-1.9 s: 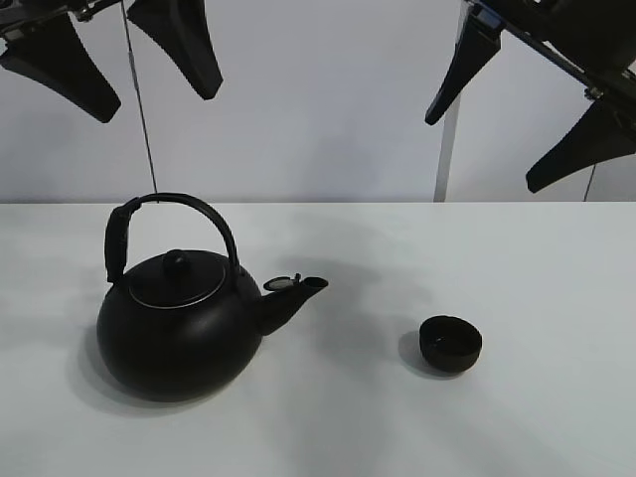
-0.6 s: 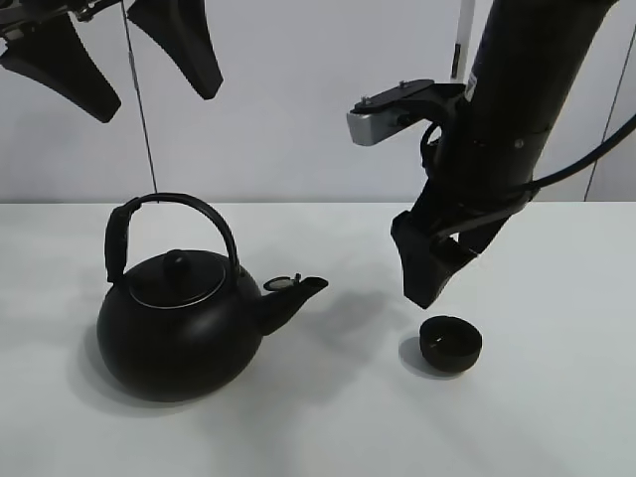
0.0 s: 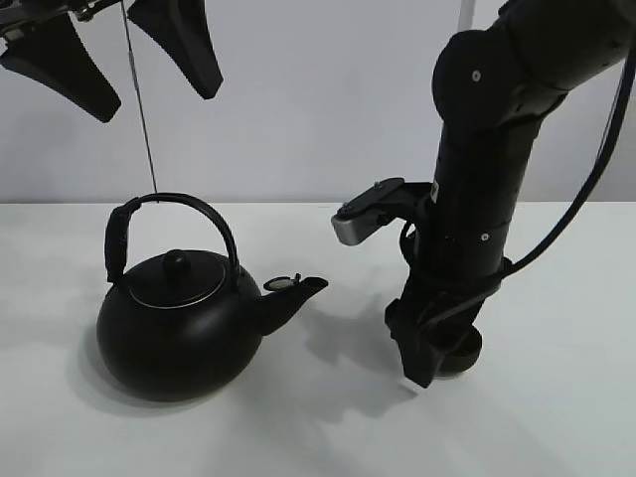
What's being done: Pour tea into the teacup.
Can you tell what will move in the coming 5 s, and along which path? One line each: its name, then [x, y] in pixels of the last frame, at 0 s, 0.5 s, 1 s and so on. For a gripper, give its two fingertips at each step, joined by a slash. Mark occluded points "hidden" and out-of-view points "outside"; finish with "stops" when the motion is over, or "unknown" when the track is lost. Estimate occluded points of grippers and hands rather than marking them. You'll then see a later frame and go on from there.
small black teacup: [451, 346] [448, 345] [438, 307] [387, 324] [383, 337] [379, 350] stops
right gripper: [420, 385]/[458, 338] [424, 370]/[461, 337] [410, 332]/[449, 301] [360, 350]/[399, 318] [356, 364]/[395, 330] [353, 378]/[391, 343] [353, 379]/[391, 344] [354, 380]/[391, 345] [355, 381]/[392, 346] [356, 387]/[395, 345] [367, 378]/[420, 324]

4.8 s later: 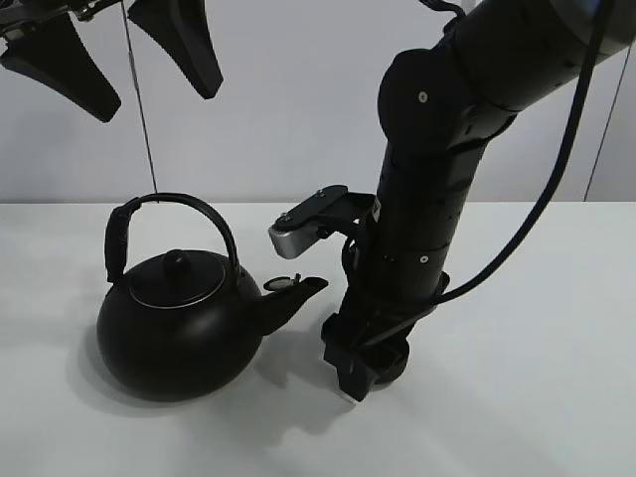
left gripper: [108, 119]/[210, 96] [108, 119]/[210, 96] [108, 119]/[210, 96] [108, 119]/[210, 96] [108, 119]/[210, 96] [109, 119]/[210, 96] [110, 111]/[196, 90] [111, 89]/[129, 75] [120, 156]/[113, 148] [139, 225]/[127, 220] [157, 228]/[142, 223]
right gripper: [354, 397]/[399, 339] [395, 335]/[465, 292] [426, 200]/[534, 218] [421, 153]/[527, 184] [417, 117]/[522, 159] [417, 117]/[522, 159] [417, 117]/[522, 159] [417, 117]/[521, 159] [413, 101]/[514, 143] [408, 74]/[504, 117] [405, 53]/[499, 96]

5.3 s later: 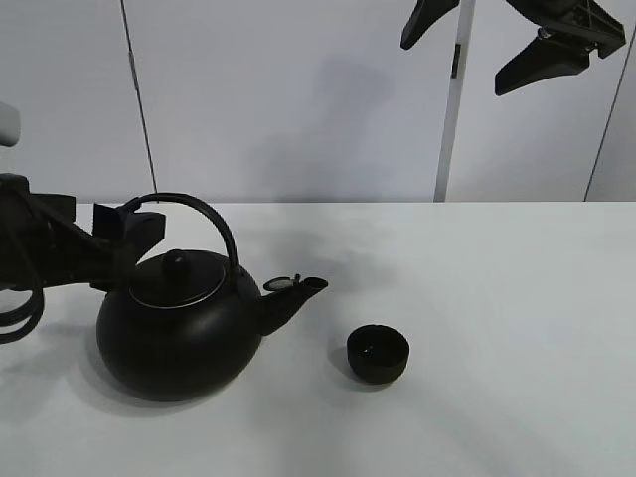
black teapot: [189, 313] [189, 313] [189, 313] [188, 313] [189, 307] [206, 290] [222, 282] [236, 279] [243, 278] stops
left gripper: [163, 227]/[147, 223] [164, 247]/[149, 242] [171, 241]/[156, 236] [156, 228]/[147, 225] [156, 221]/[148, 218] [179, 203]/[171, 200] [201, 194]/[193, 191] [223, 189]/[215, 186] [234, 188]/[226, 185] [237, 189]/[229, 186] [242, 189]/[234, 186]

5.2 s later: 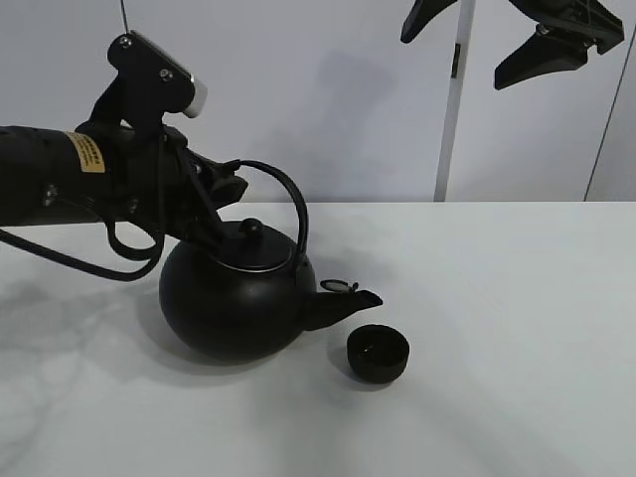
black teapot: [247, 281] [252, 283] [253, 285] [252, 285] [251, 285] [250, 284] [250, 284] [249, 283] [252, 282] [259, 280] [249, 256]
left gripper: [244, 189]/[237, 186] [252, 191]/[244, 188] [256, 193]/[248, 190] [257, 194]/[249, 191] [258, 194]/[250, 191] [258, 194]/[250, 191] [258, 193]/[250, 190] [258, 193]/[250, 190] [263, 192]/[255, 189] [267, 190]/[259, 187] [240, 168]/[231, 165]

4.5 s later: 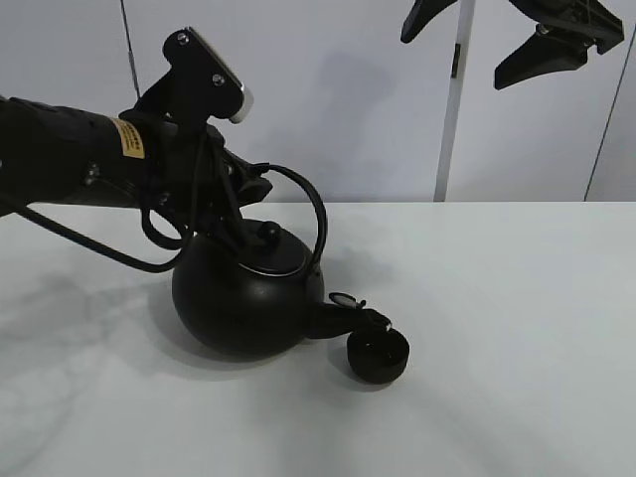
black teapot: [259, 280] [249, 255] [230, 255] [198, 290] [181, 303] [165, 315] [162, 322] [168, 326] [169, 332] stops
left gripper: [267, 190]/[259, 187] [239, 167]/[230, 164] [205, 165]/[196, 162] [164, 195]/[155, 192] [146, 208]/[138, 205] [130, 221]/[122, 218] [128, 228]/[120, 225] [137, 229]/[129, 226] [147, 226]/[141, 219] [140, 236]/[132, 227] [126, 221]/[118, 213]

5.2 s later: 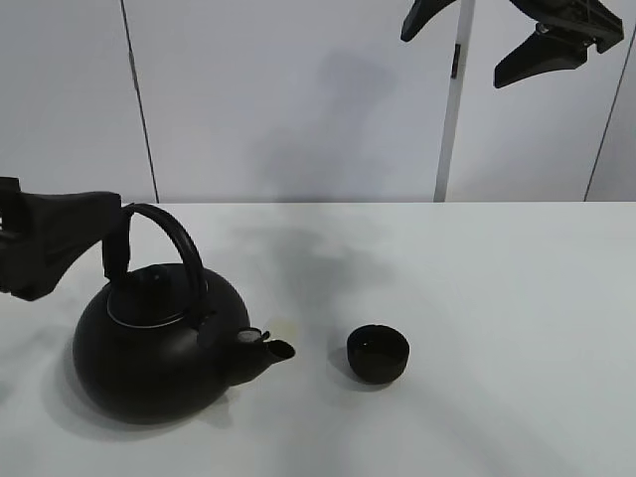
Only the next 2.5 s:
left gripper: [119, 207]/[112, 200] [135, 100]/[138, 83] [118, 33]/[195, 13] [123, 46]/[224, 25] [139, 80]/[241, 57] [155, 113]/[258, 89]
right gripper: [405, 40]/[497, 83] [405, 40]/[497, 83] [405, 40]/[496, 85] [400, 49]/[493, 99] [394, 59]/[489, 116] [389, 70]/[485, 133]

